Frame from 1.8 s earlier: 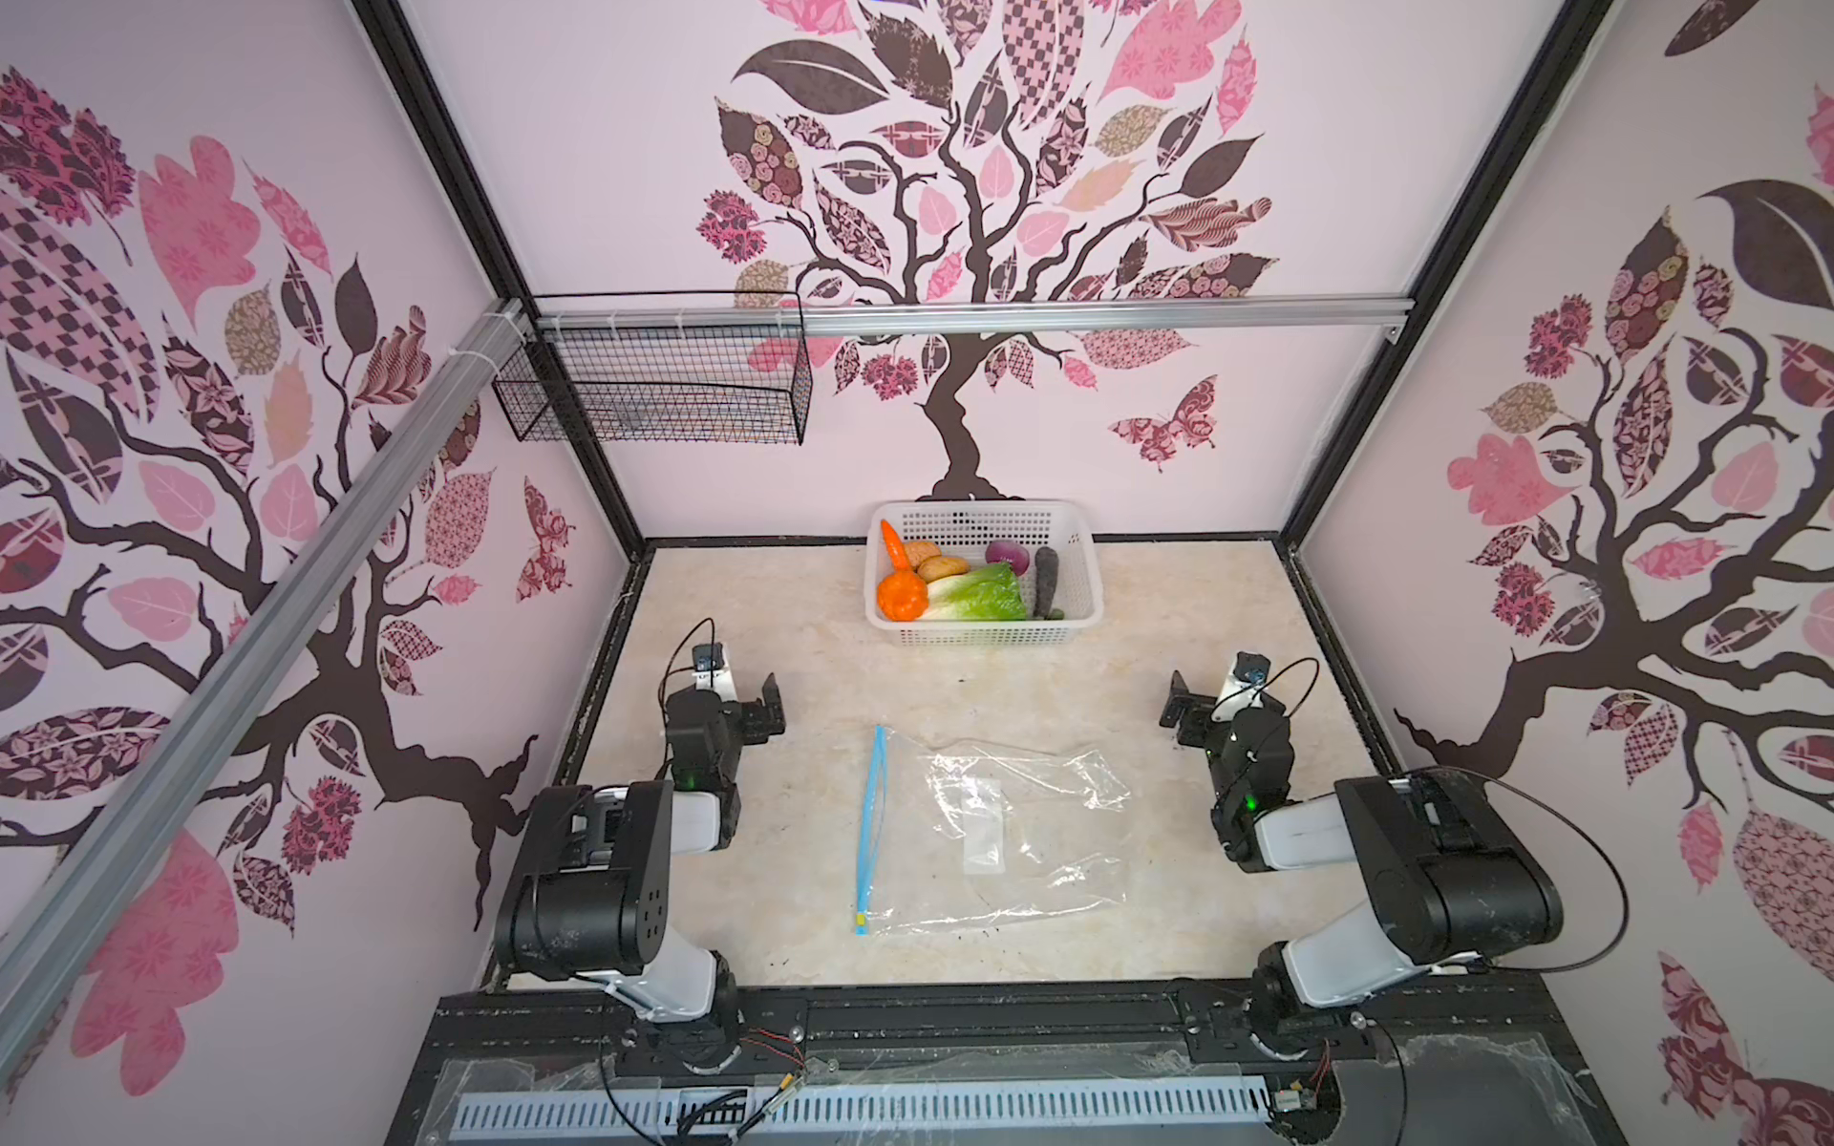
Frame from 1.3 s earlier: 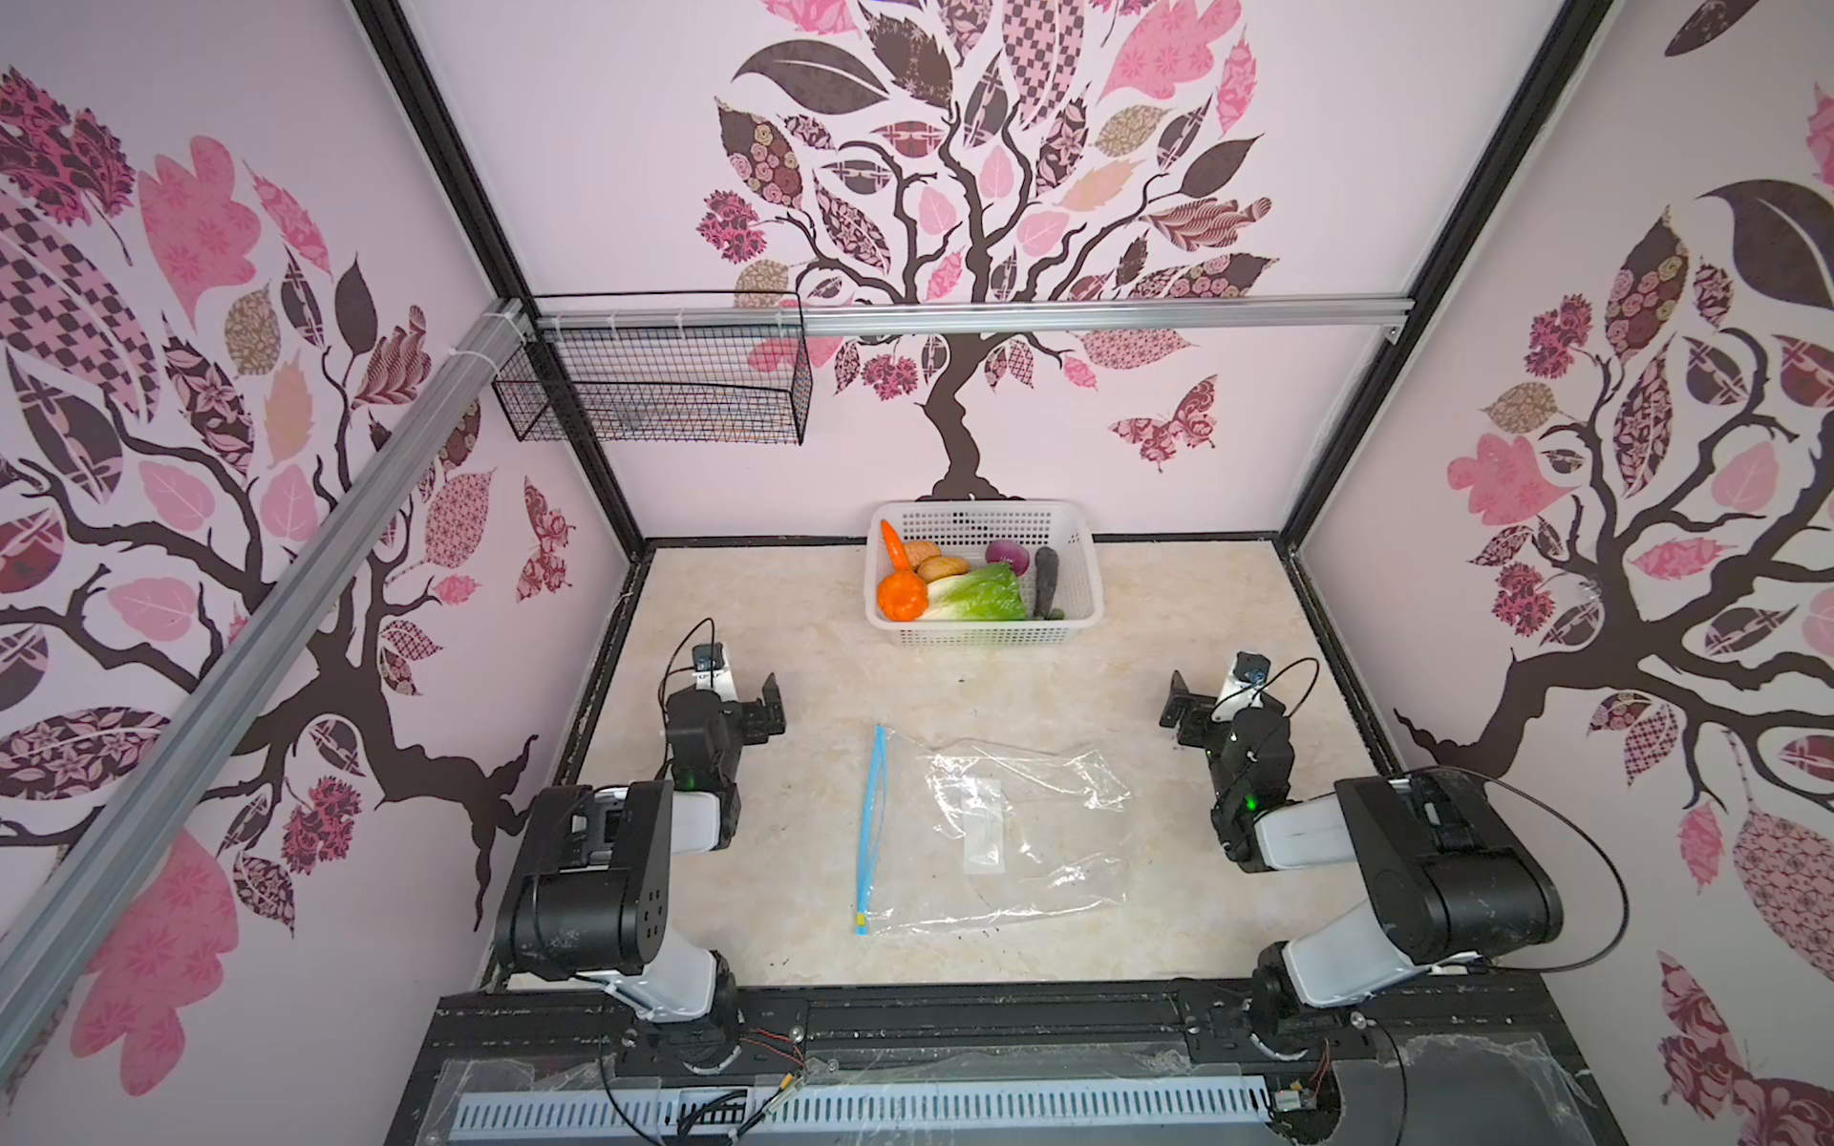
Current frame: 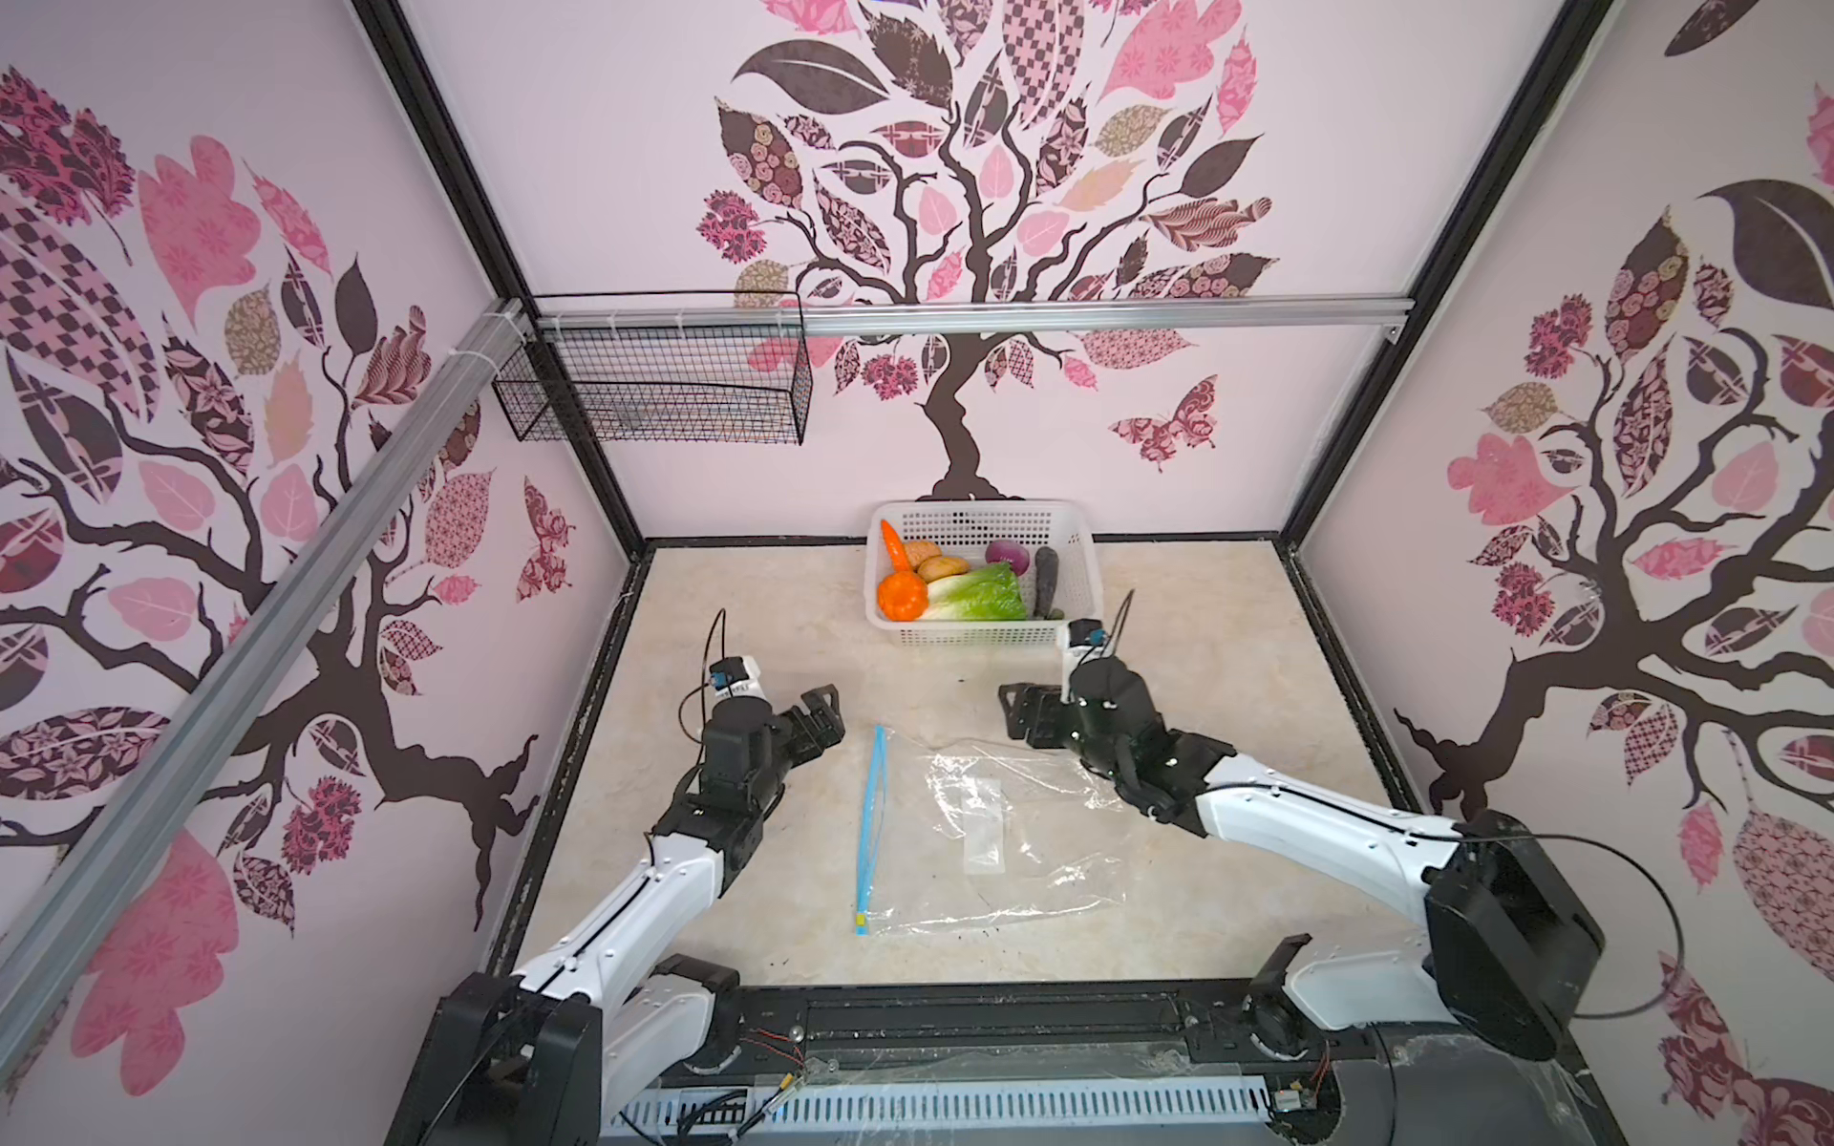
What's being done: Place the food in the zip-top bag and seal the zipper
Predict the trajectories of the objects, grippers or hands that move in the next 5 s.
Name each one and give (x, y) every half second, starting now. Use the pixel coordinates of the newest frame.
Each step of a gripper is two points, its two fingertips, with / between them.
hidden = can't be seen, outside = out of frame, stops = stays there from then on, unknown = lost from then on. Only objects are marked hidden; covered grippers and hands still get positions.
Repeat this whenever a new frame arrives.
clear zip-top bag with blue zipper: (991, 831) (991, 831) (991, 831) (997, 823) (1023, 770) (1021, 753) (988, 745) (911, 743) (849, 750) (874, 768) (844, 765)
robot's left gripper: (777, 717)/(833, 691) (748, 750)/(803, 716) (744, 752)/(800, 717) (751, 750)/(805, 717) (824, 694)/(870, 680) (893, 699)/(927, 699) (926, 721)/(927, 721) (836, 669)/(838, 669) (863, 676)/(864, 676) (890, 697)/(891, 697) (878, 685)/(879, 685)
robot's right gripper: (999, 693)/(1047, 693) (888, 787)/(928, 774) (873, 785)/(902, 781) (899, 786)/(901, 786) (936, 700)/(937, 700) (941, 699)/(942, 698) (943, 694)/(944, 694) (892, 675)/(893, 675) (899, 695)/(899, 694) (952, 693)/(959, 692) (956, 631)/(1001, 618)

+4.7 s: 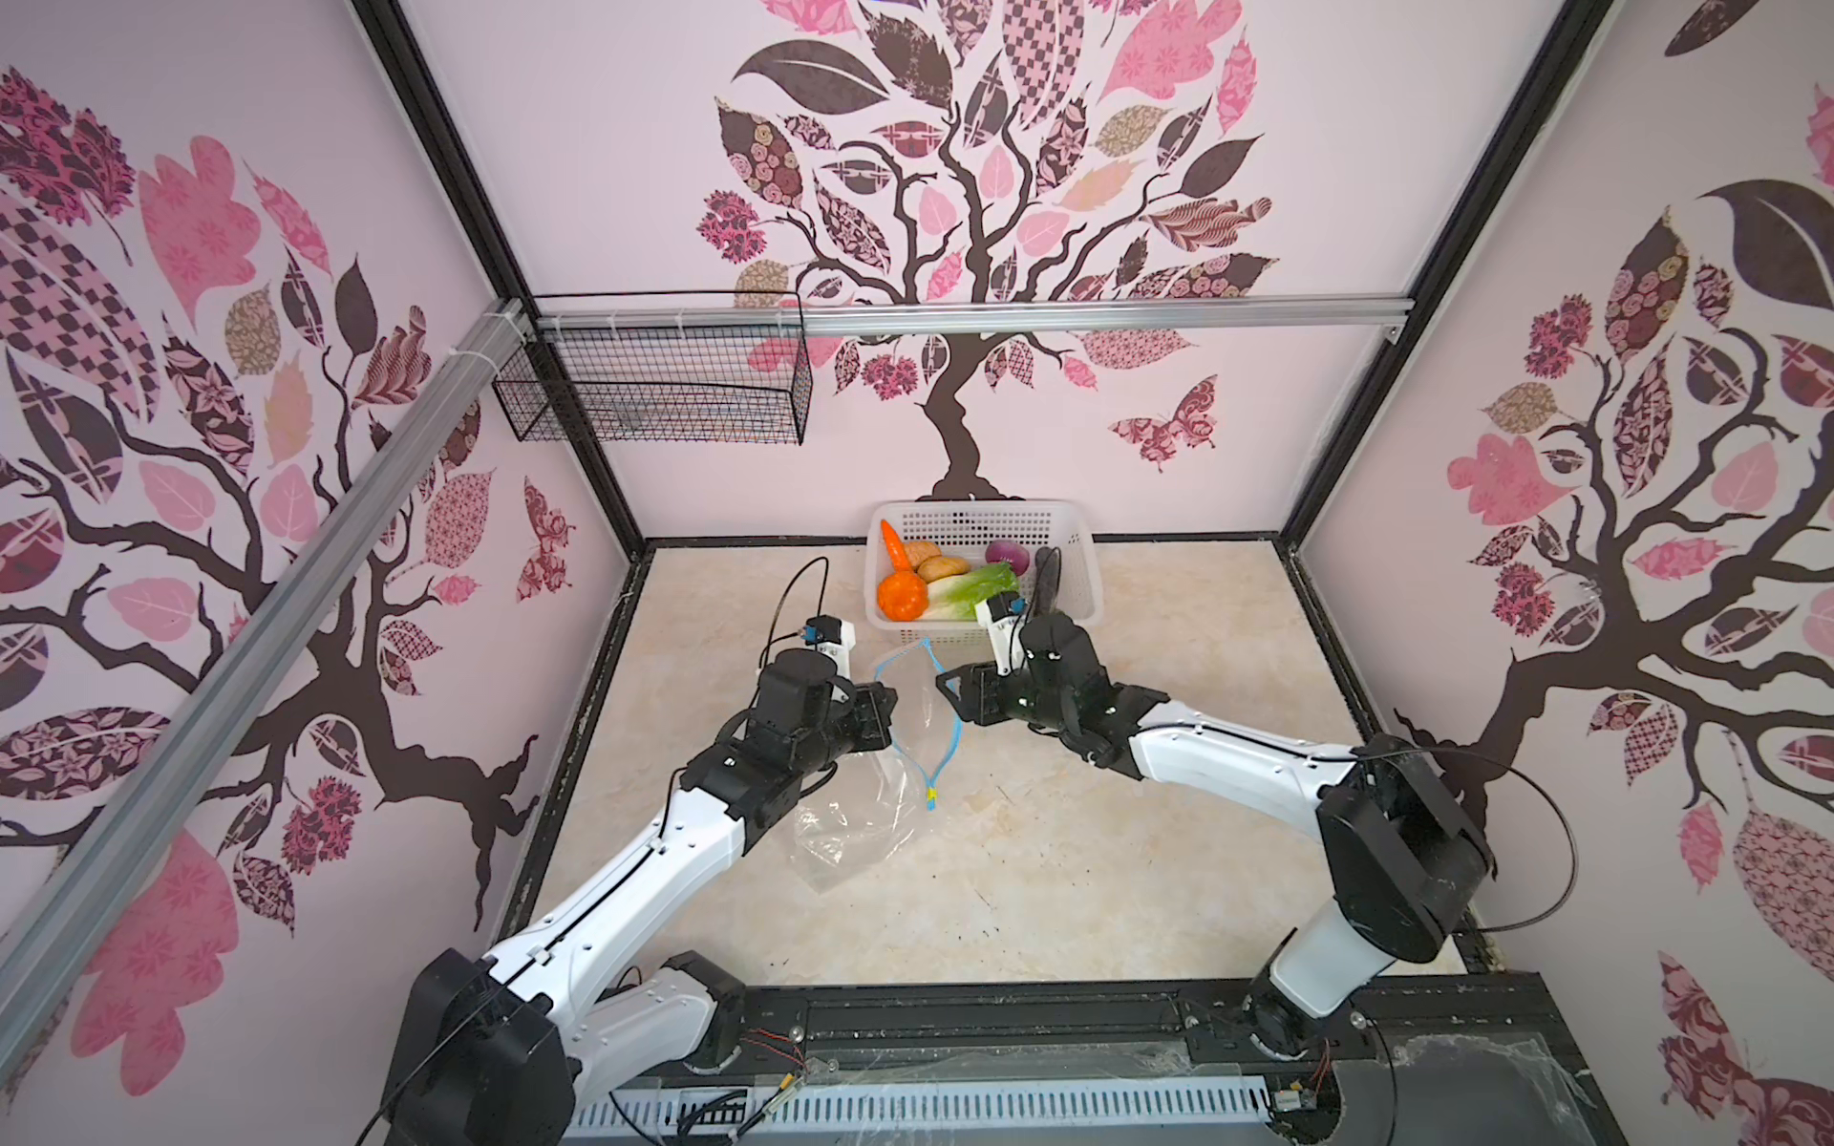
clear zip-top bag with blue zipper: (868, 762) (827, 766) stops
white plastic basket: (983, 570) (983, 570) (983, 570) (983, 570) (995, 588) (1037, 635) (1050, 652) stops
round orange fruit: (903, 596) (903, 596) (903, 596) (903, 596) (915, 616) (947, 661) (959, 675) stops
carrot with green leaves: (897, 559) (897, 559) (897, 559) (897, 559) (912, 576) (954, 616) (967, 629) stops
dark eggplant: (1046, 582) (1046, 582) (1046, 582) (1046, 582) (1061, 599) (1110, 654) (1110, 672) stops
green napa cabbage: (974, 596) (974, 596) (974, 596) (974, 596) (989, 613) (1021, 668) (1031, 686) stops
purple onion: (1006, 559) (1006, 559) (1006, 559) (1006, 559) (1021, 574) (1053, 621) (1070, 635) stops
brown potato: (943, 570) (943, 570) (943, 570) (943, 570) (958, 585) (997, 630) (1013, 646) stops
brown potato: (920, 553) (920, 553) (920, 553) (920, 553) (935, 568) (977, 607) (993, 618) stops
robot's left gripper: (892, 695)/(894, 695) (850, 691)/(851, 690) (842, 691)/(844, 691) (841, 689)/(842, 688) (840, 688)/(841, 688) (841, 687)/(842, 687) (843, 691)/(844, 690) (842, 692)/(844, 691) (850, 694)/(851, 694) stops
robot's right gripper: (936, 682)/(965, 676) (1017, 578)/(1069, 571) (1079, 575)/(1121, 575) (1085, 587)/(1101, 586) (1105, 601)/(1116, 601) (1157, 678)/(1169, 681) (1168, 685)/(1196, 693) (1071, 648)/(1112, 649) (979, 662)/(1013, 659) (953, 673)/(986, 672) (938, 667)/(976, 667)

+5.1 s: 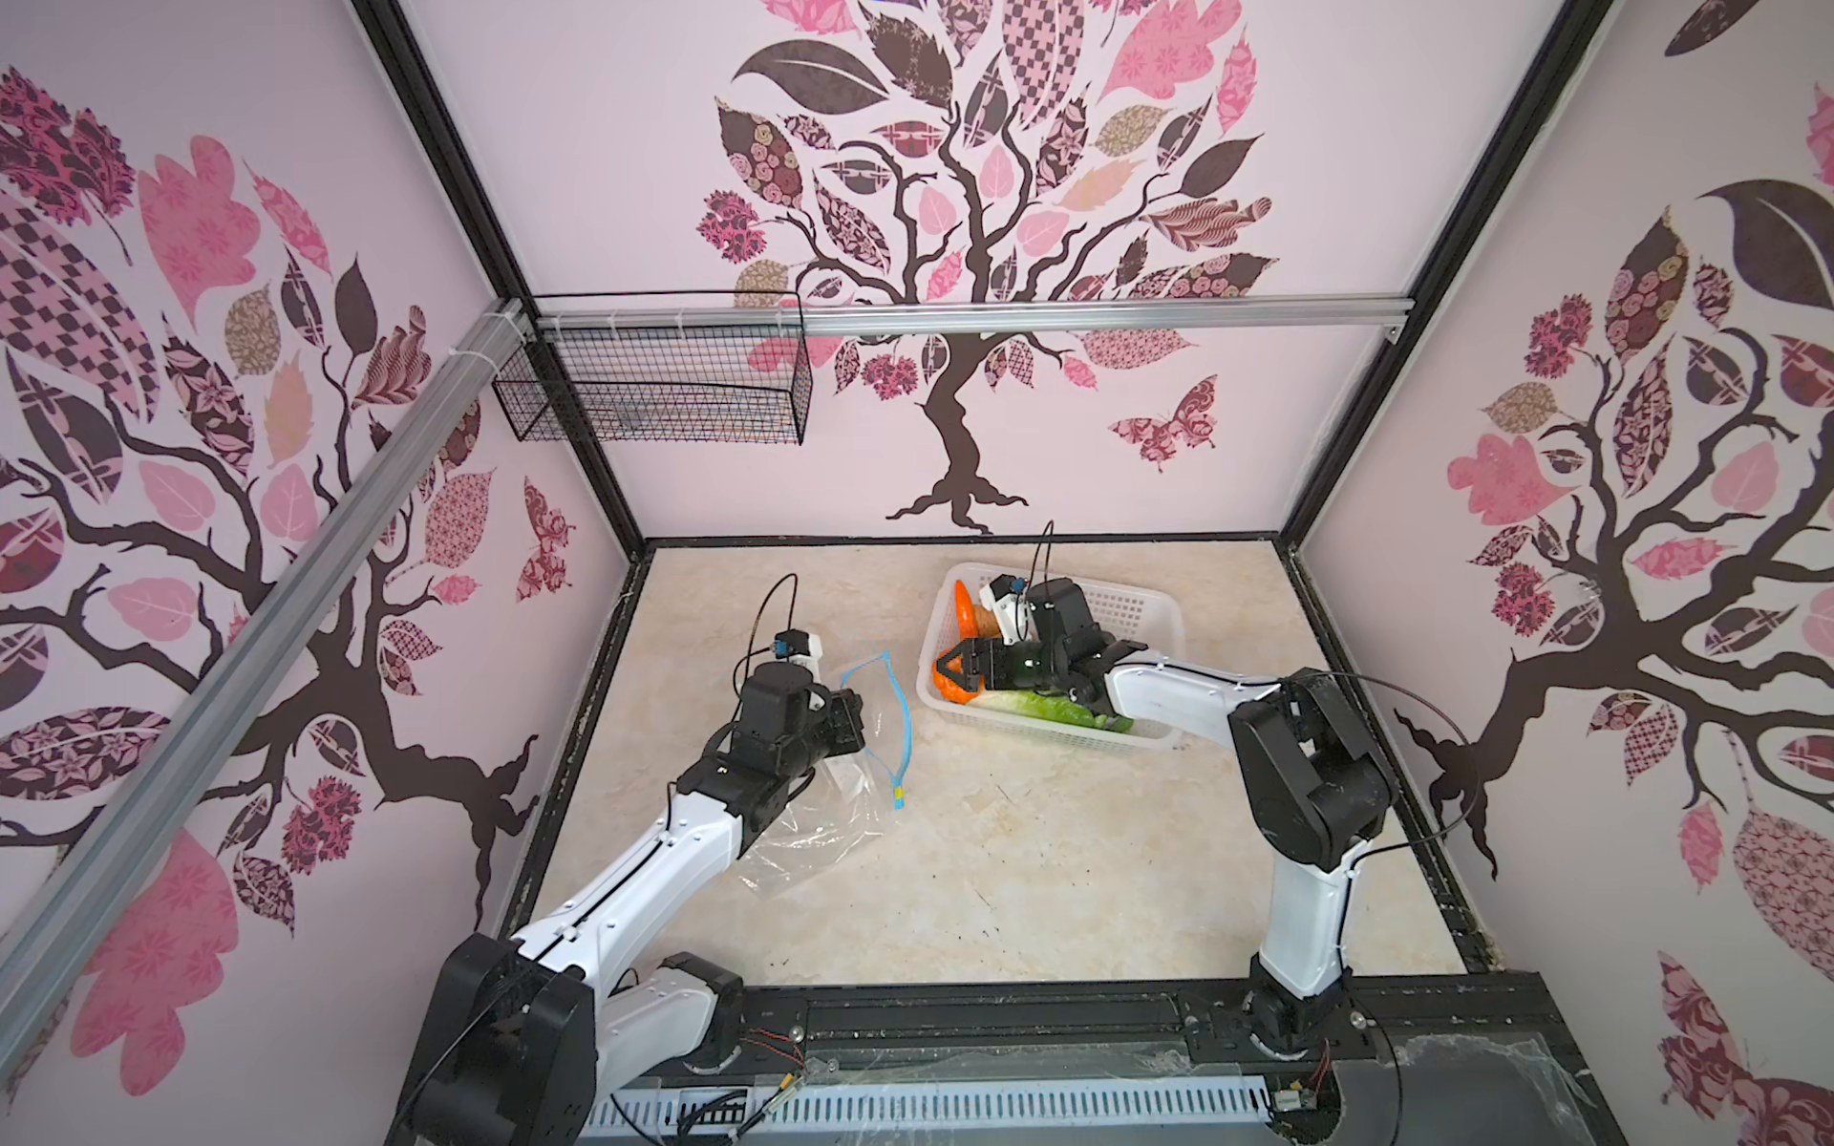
clear zip-top bag with blue zipper: (820, 768) (820, 768) (823, 767) (831, 760) (828, 762) (820, 767) (816, 768) (814, 768) (810, 759) (810, 746) (826, 729)
round orange fruit: (960, 676) (963, 674) (980, 662) (937, 683) (902, 706) (894, 721) (890, 724) (886, 723) (881, 720) (871, 717) (875, 697)
robot's right gripper: (937, 667)/(975, 667) (942, 666)/(972, 666) (965, 645)/(997, 641) (922, 676)/(952, 664) (878, 706)/(907, 691) (866, 726)/(898, 711) (864, 717)/(904, 695) (907, 697)/(937, 683) (910, 730)/(937, 720) (898, 724)/(907, 721) (912, 706)/(913, 706)

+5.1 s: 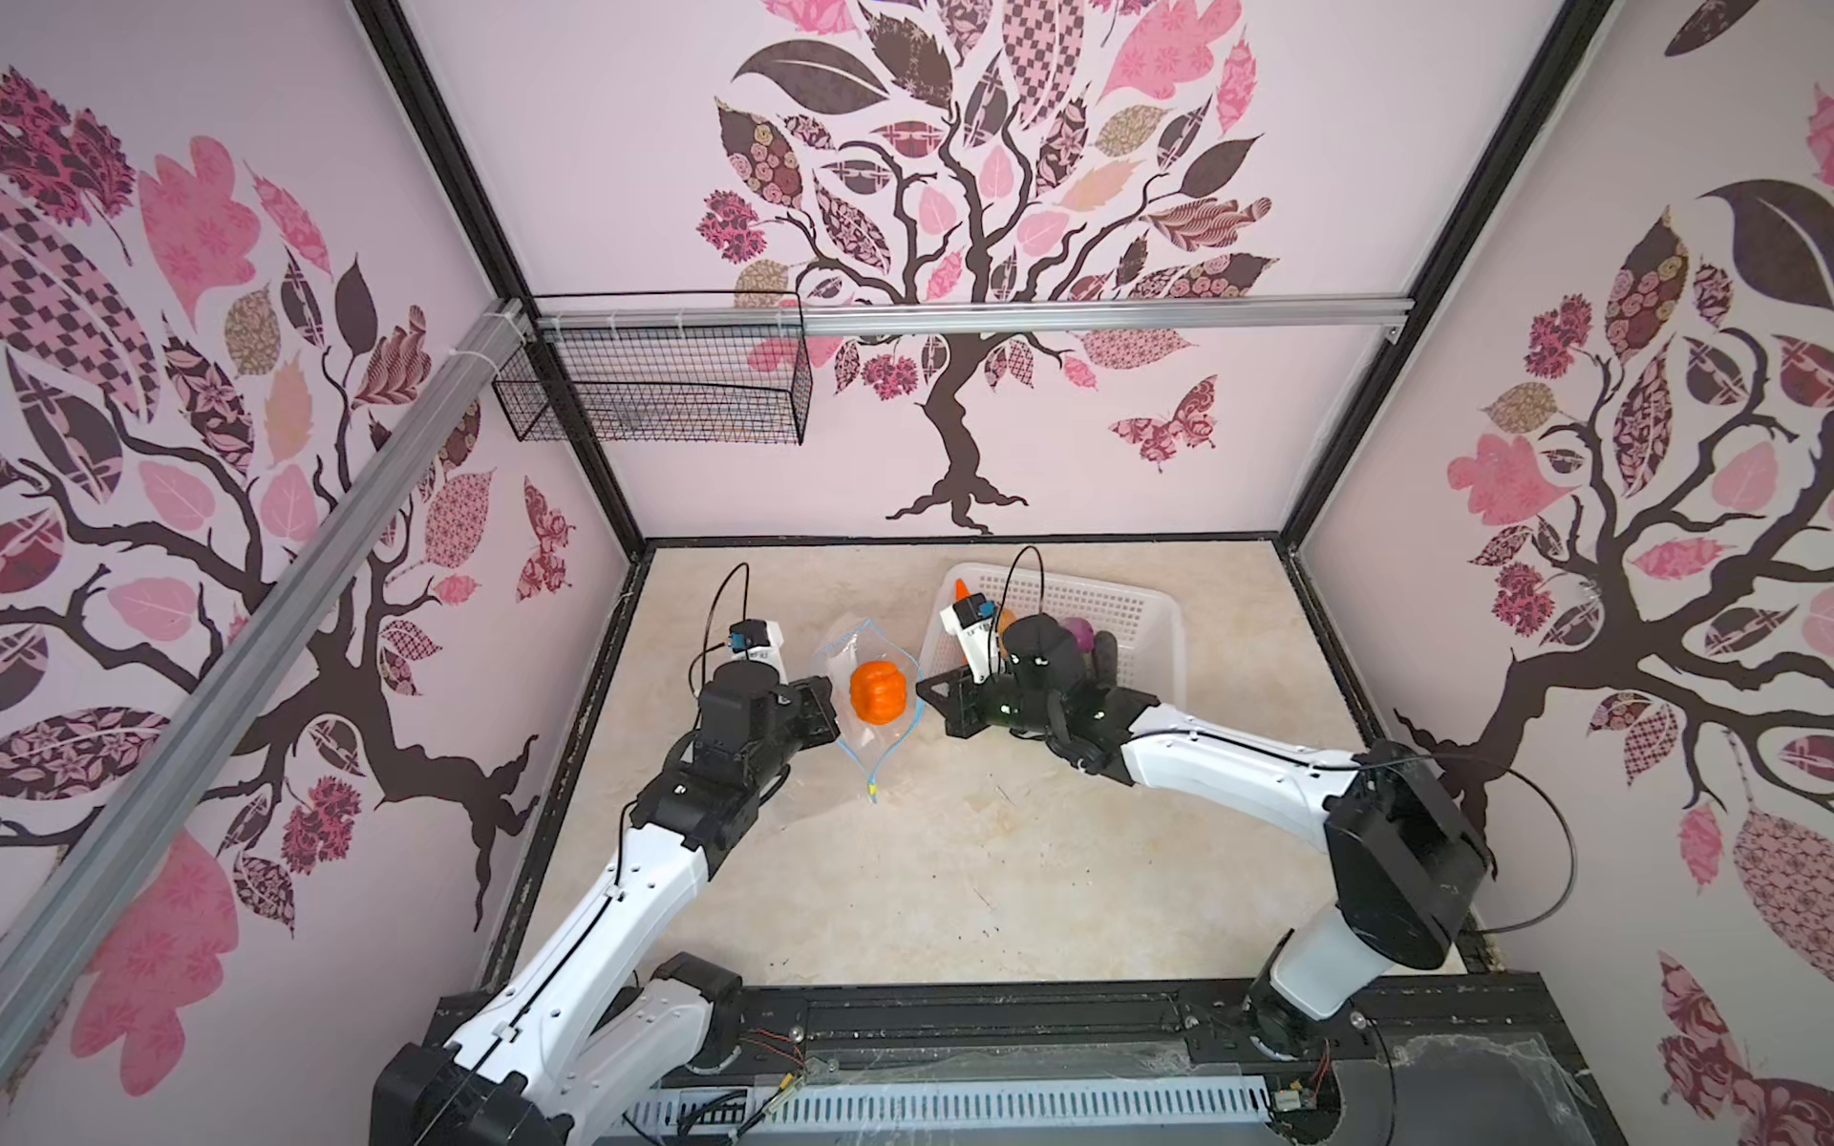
clear zip-top bag with blue zipper: (831, 725) (831, 705) (838, 696) (846, 689) (850, 691) stops
round orange fruit: (877, 690) (857, 673) (817, 706) (801, 727) (812, 732) stops
carrot with green leaves: (969, 630) (969, 630) (969, 630) (969, 630) (969, 630) (969, 630) (969, 630) (970, 632) (983, 604) (962, 619) (923, 648)
robot's left gripper: (826, 683)/(827, 683) (803, 646)/(804, 646) (799, 644)/(801, 644) (845, 643)/(846, 643) (837, 642)/(838, 641) (852, 645)/(853, 645) (855, 644)/(856, 644) (856, 644)/(857, 644) (856, 644)/(858, 644) stops
robot's right gripper: (917, 689)/(918, 689) (912, 669)/(912, 669) (891, 683)/(892, 683) (931, 680)/(936, 678) (947, 656)/(970, 646) (960, 614)/(983, 610) (952, 623)/(978, 621) (956, 628)/(970, 627) (972, 601)/(986, 600) (973, 597)/(985, 592) (905, 646)/(913, 637)

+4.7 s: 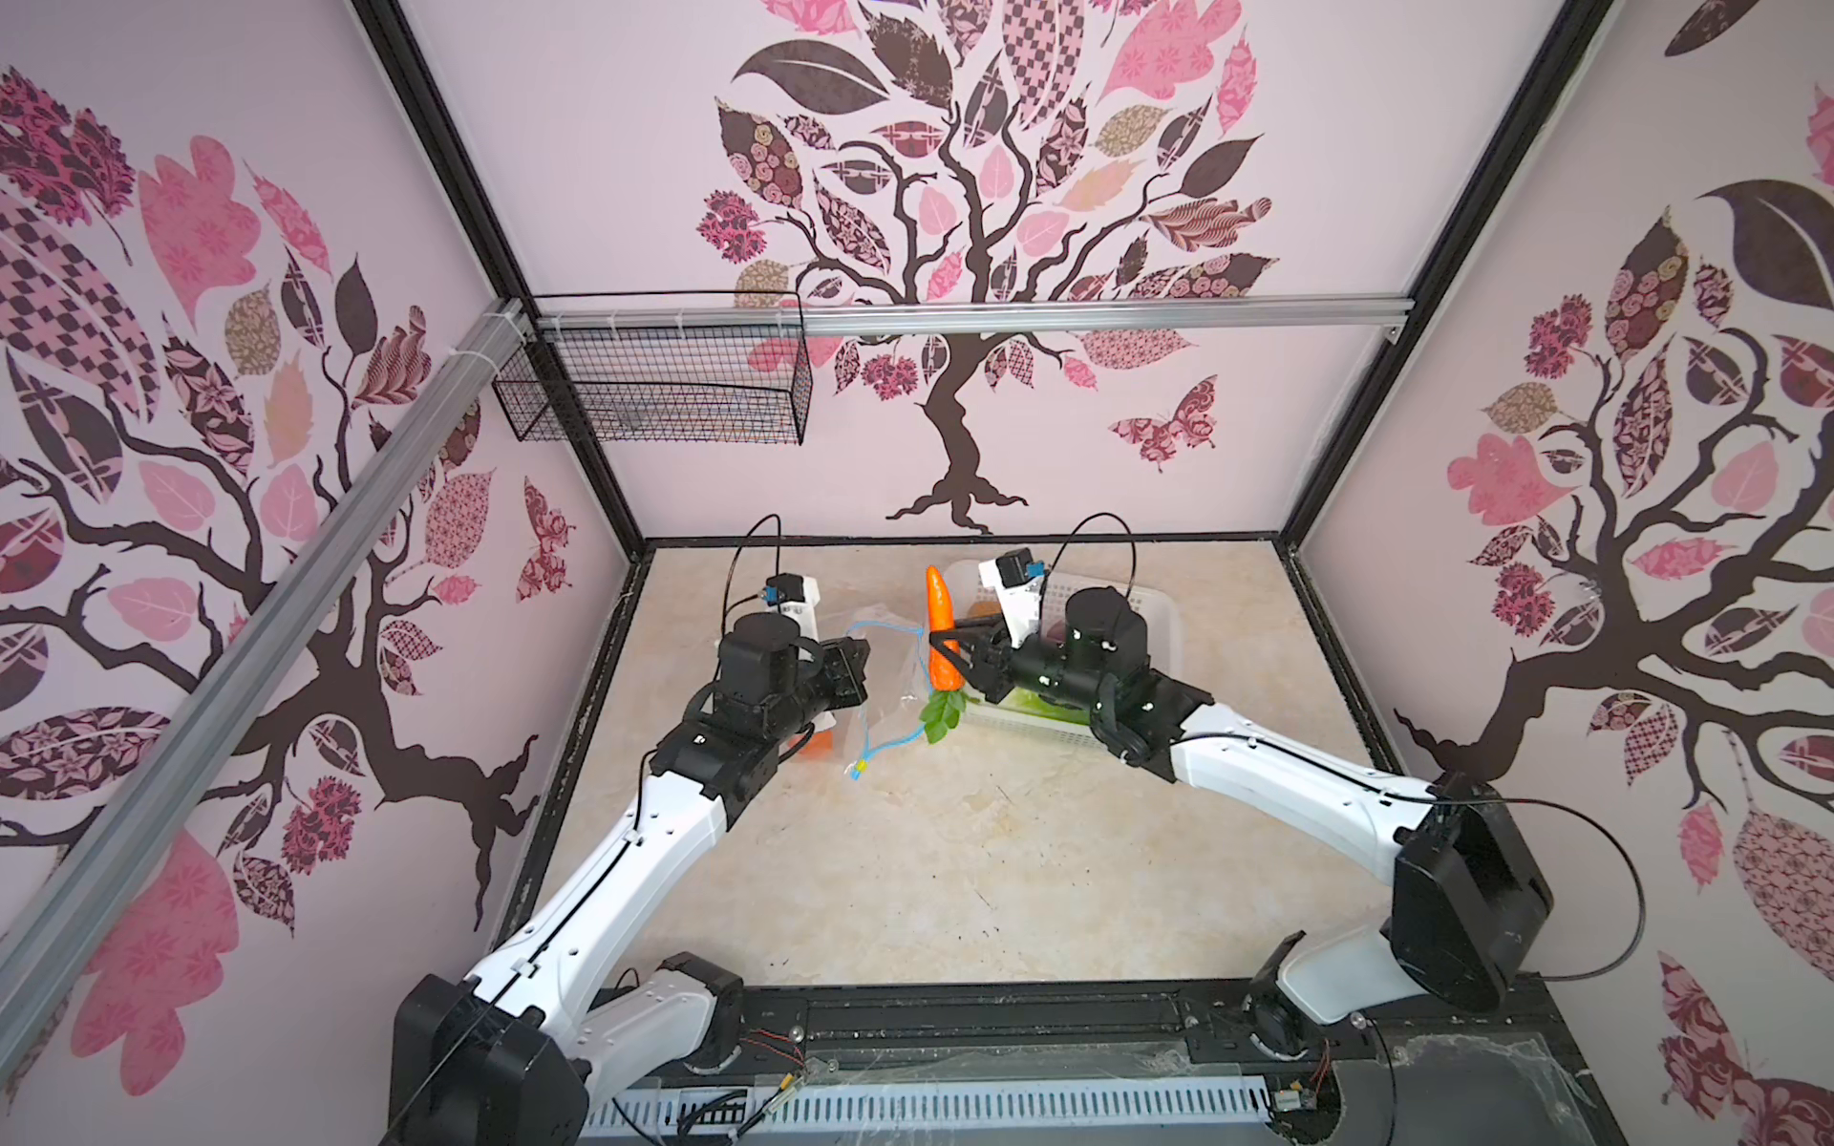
round orange fruit: (814, 736) (812, 742) (814, 743) (815, 747) (808, 767) stops
carrot with green leaves: (943, 642) (910, 652) (887, 673) (871, 680) (851, 700) (833, 718) (831, 721) (835, 734) stops
robot's right gripper: (933, 634)/(943, 627) (899, 640)/(906, 631) (871, 673)/(879, 663) (864, 684)/(874, 675) (846, 694)/(871, 677) (874, 683)/(904, 660) (984, 630)/(1027, 621) (1087, 615)/(1135, 618) (1081, 646)/(1121, 649) (1092, 655)/(1125, 659) (1099, 662)/(1120, 664)

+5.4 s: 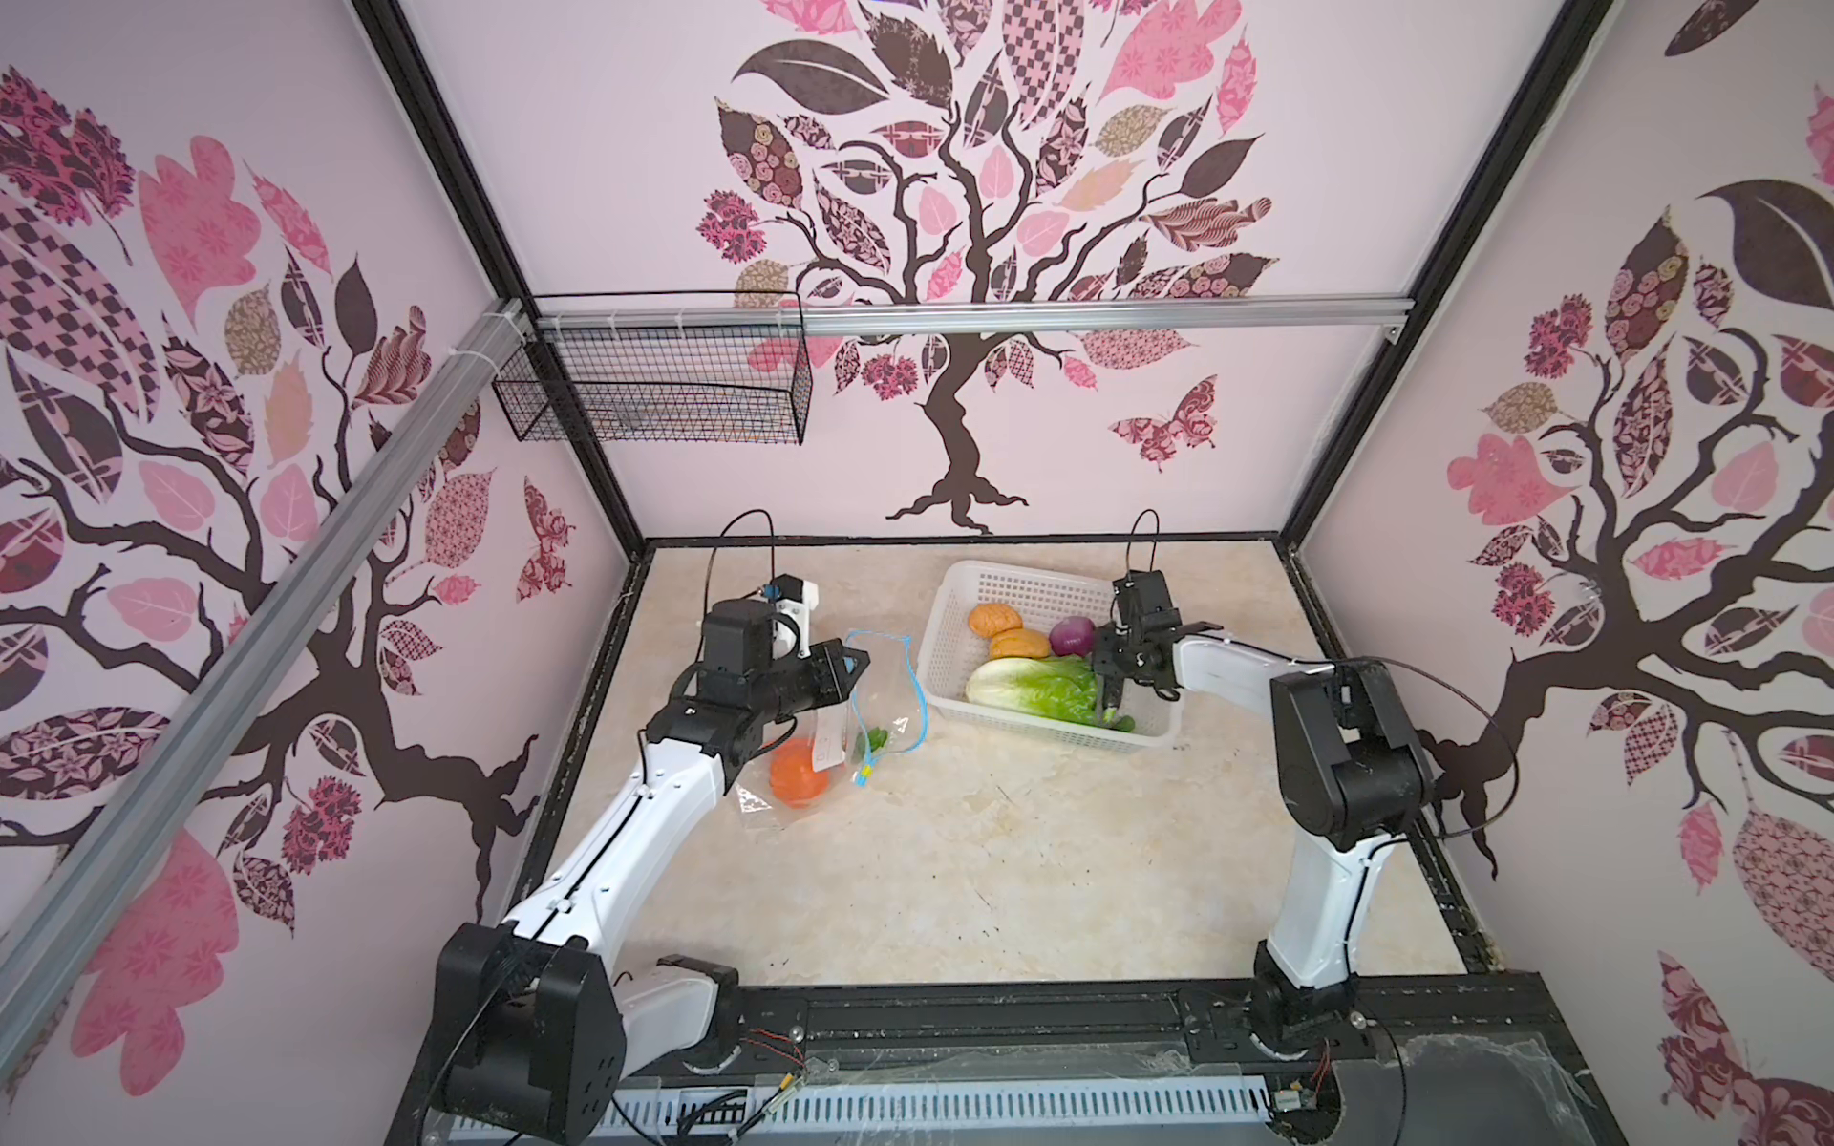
dark eggplant: (1109, 668) (1108, 600) (1029, 629) (934, 685) (901, 689) (885, 668) (862, 691) (847, 706) stops
robot's right gripper: (1102, 652)/(1123, 655) (1104, 570)/(1125, 572) (997, 630)/(1012, 626) (900, 692)/(912, 687) (879, 657)/(892, 659) (874, 647)/(887, 653) (857, 683)/(878, 686) (855, 691)/(886, 689) (879, 674)/(911, 664) (954, 608)/(1000, 600) (964, 614)/(1018, 603)

